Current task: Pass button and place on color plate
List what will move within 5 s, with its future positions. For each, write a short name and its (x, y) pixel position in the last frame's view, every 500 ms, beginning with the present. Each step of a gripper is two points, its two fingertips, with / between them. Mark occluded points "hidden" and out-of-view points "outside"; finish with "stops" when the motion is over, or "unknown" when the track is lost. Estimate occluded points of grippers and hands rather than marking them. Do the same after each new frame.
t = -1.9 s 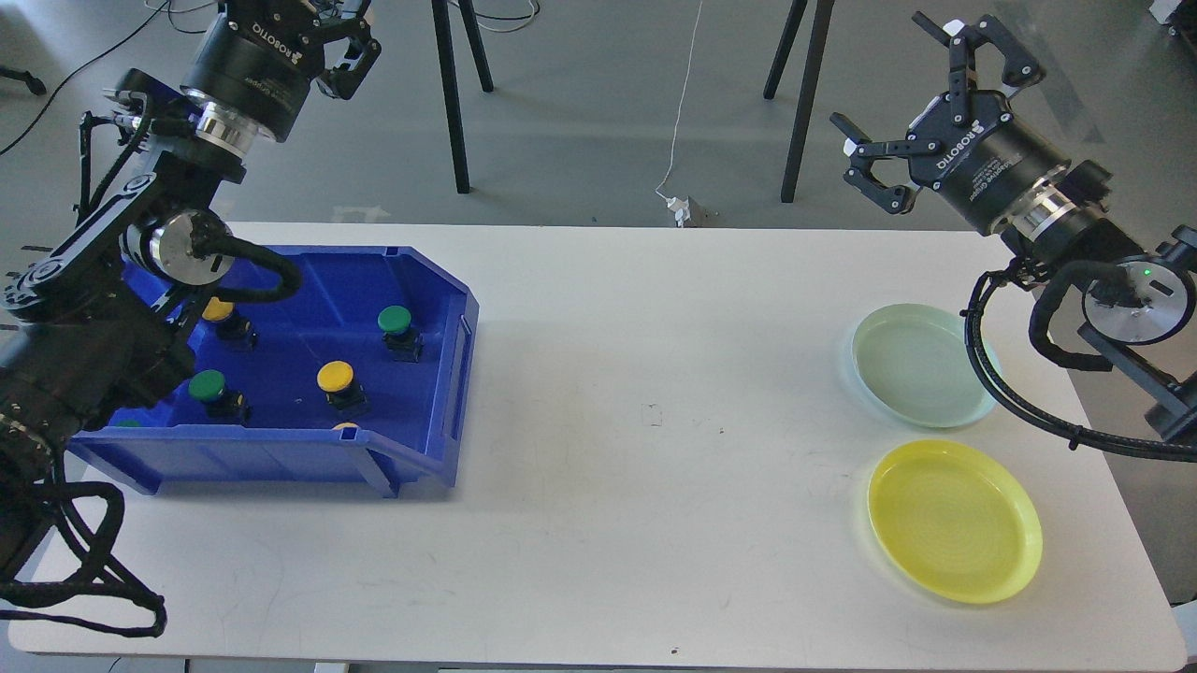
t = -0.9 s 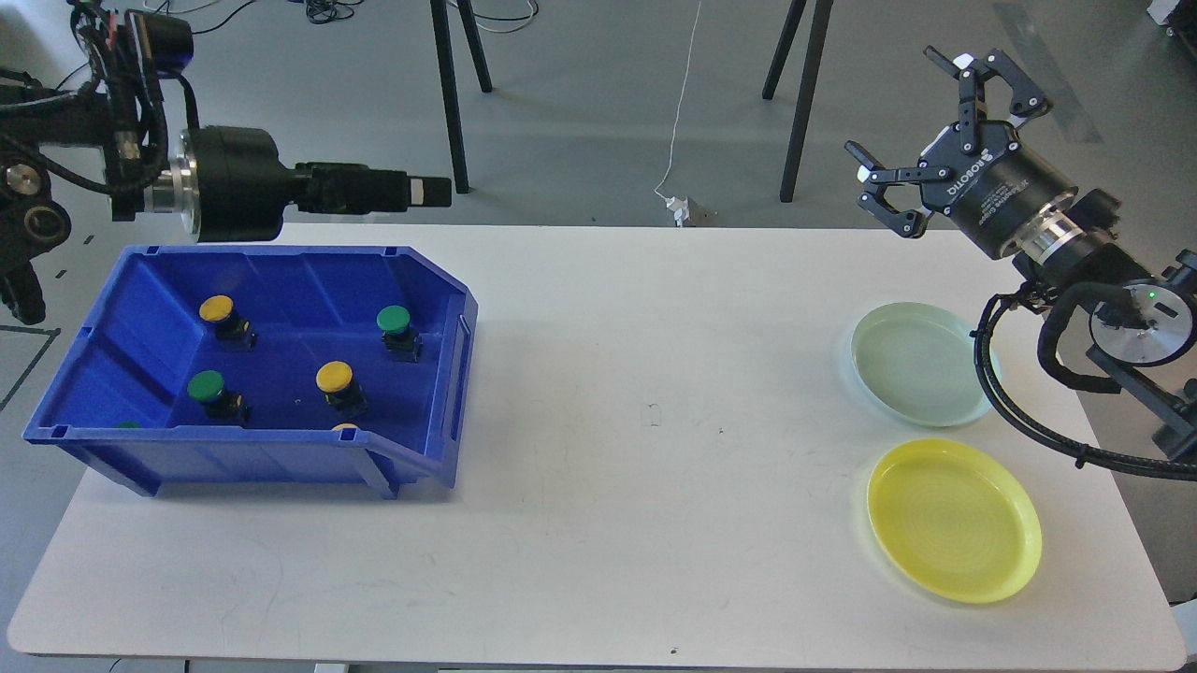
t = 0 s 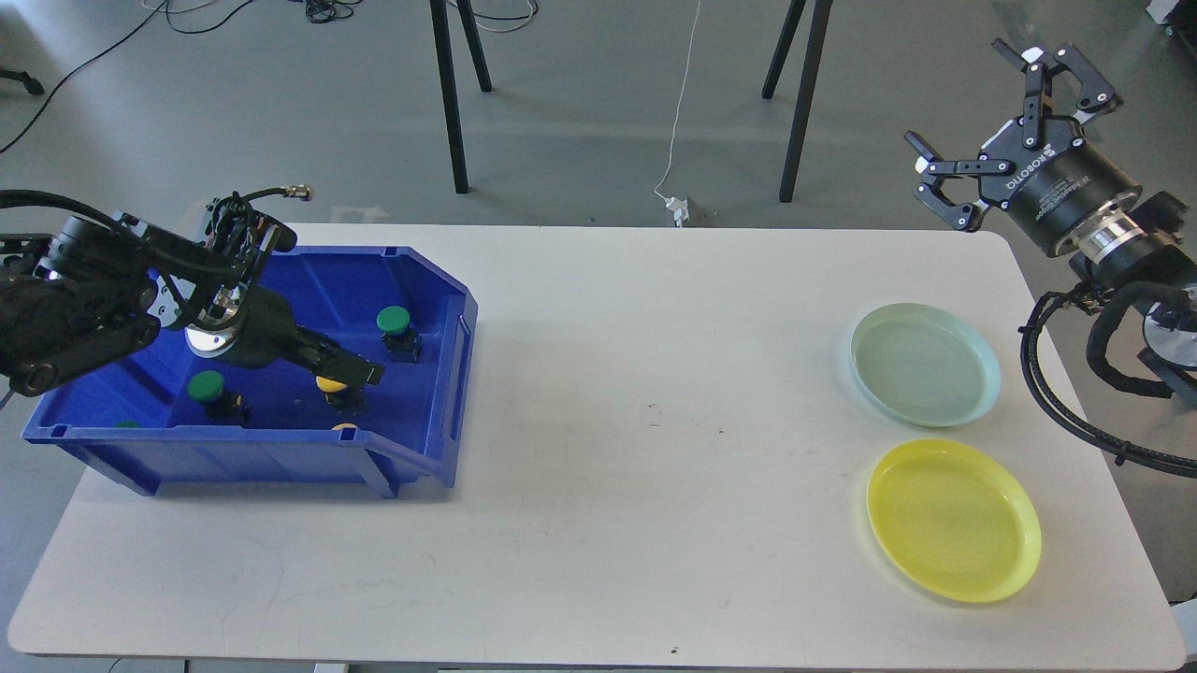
yellow push button: (340, 387) (342, 387) (343, 387) (342, 378) (325, 311) (483, 241) (669, 201) stops
robot's left gripper: (367, 373)/(311, 347) (369, 382)/(315, 355) (363, 386)/(325, 366) (348, 384)/(337, 378) (306, 318)/(302, 316) (461, 221)/(458, 224) (657, 192)/(656, 198) stops
robot's right gripper: (995, 42)/(913, 127) (1001, 46)/(918, 131) (1001, 59)/(920, 143) (1004, 72)/(924, 154) (1018, 64)/(935, 146) (1000, 104)/(929, 188) (911, 114)/(850, 198) (769, 157)/(723, 233) (719, 157)/(673, 232) (692, 152)/(656, 211) (671, 169)/(660, 189)

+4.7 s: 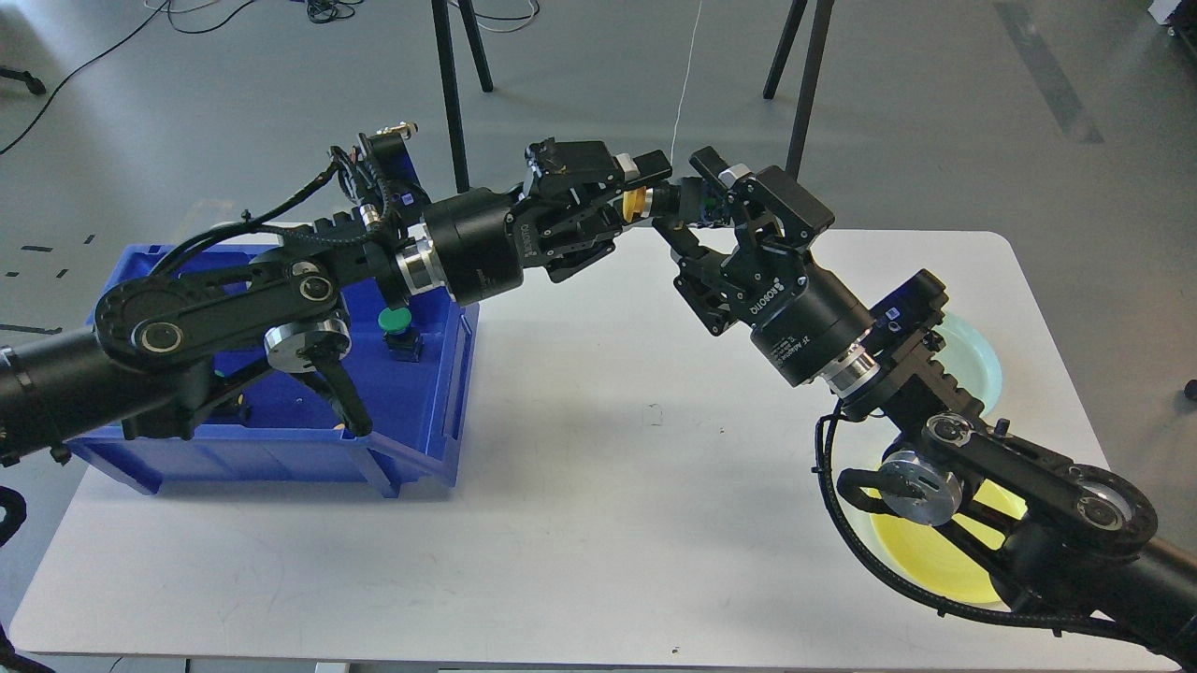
yellow push button: (679, 202) (675, 205) (689, 208) (791, 212) (876, 333) (960, 453) (986, 510) (970, 520) (998, 528) (1014, 531) (1014, 531)
robot's left gripper: (660, 192)/(659, 198) (662, 193)/(660, 205) (660, 173)/(652, 228) (658, 173)/(650, 228) (659, 173)/(651, 229) (660, 173)/(652, 230) (663, 175)/(655, 232) (662, 175)/(654, 232) (659, 168)/(652, 228) (583, 105)/(584, 174) (316, 293)/(267, 287)
robot's right gripper: (688, 157)/(658, 207) (667, 174)/(663, 182) (667, 185)/(665, 188) (827, 178)/(825, 180) (1022, 432)/(1014, 440) (1031, 466)/(1001, 499) (1025, 460)/(975, 513) (1020, 462)/(955, 510) (1021, 458)/(941, 499) (1004, 298)/(923, 350) (1006, 103)/(917, 173)

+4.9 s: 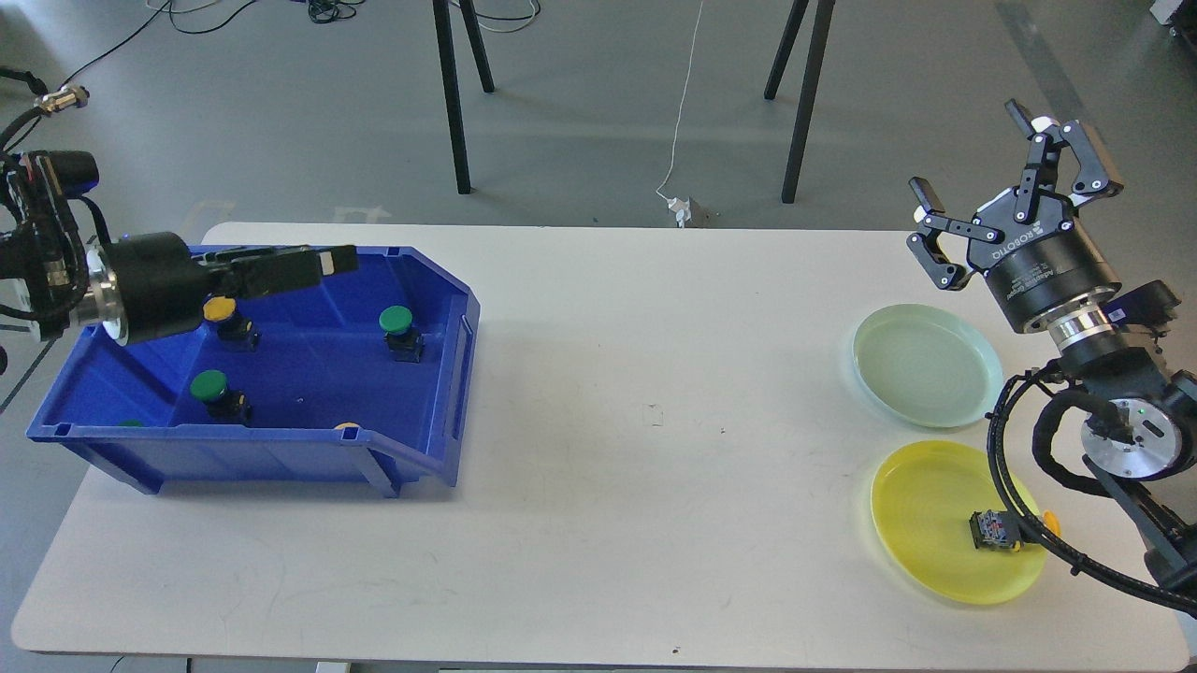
green push button: (219, 398) (219, 398) (219, 398) (220, 397) (225, 395) (278, 328) (433, 214) (643, 176) (651, 189) (651, 191) (649, 179)
robot's left gripper: (345, 258)/(302, 261) (238, 359)/(178, 339) (232, 388)/(175, 368) (228, 387)/(181, 371) (206, 386)/(203, 385) (240, 330)/(239, 330) (397, 105)/(397, 106) (604, 170)/(604, 171) (612, 185)/(611, 187) stops
robot's right gripper: (1009, 101)/(919, 172) (1008, 131)/(921, 199) (1010, 136)/(923, 203) (1009, 143)/(923, 210) (1009, 150)/(924, 216) (1014, 154)/(929, 220) (1038, 140)/(955, 214) (905, 179)/(844, 261) (723, 137)/(690, 228) (668, 148)/(651, 203) (664, 161)/(658, 180)

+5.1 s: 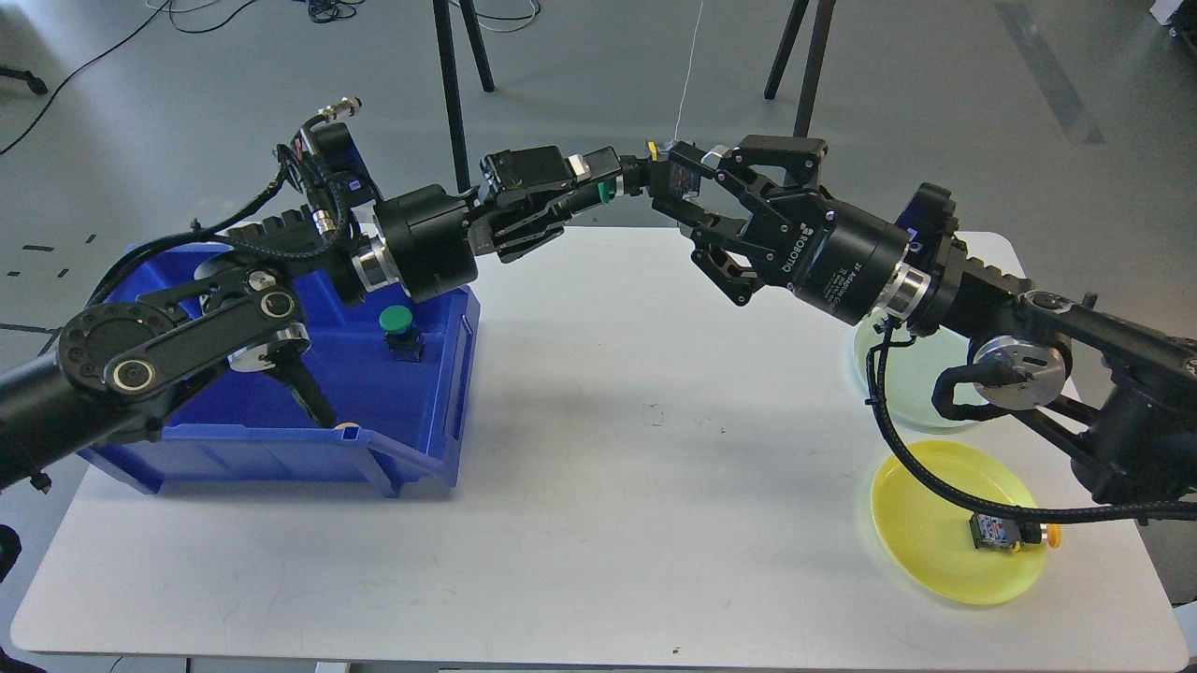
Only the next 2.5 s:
green push button: (649, 178) (649, 178) (724, 172) (947, 246) (959, 358) (950, 400)
robot's left gripper: (610, 195)/(609, 197) (614, 183)/(603, 217) (598, 155)/(591, 199) (592, 150)/(586, 196) (592, 149)/(586, 196) (535, 78)/(542, 141)
robot's right gripper: (663, 163)/(658, 178) (662, 171)/(660, 177) (739, 171)/(737, 175) (973, 273)/(969, 275) (980, 345)/(947, 361) (988, 294)/(915, 333)

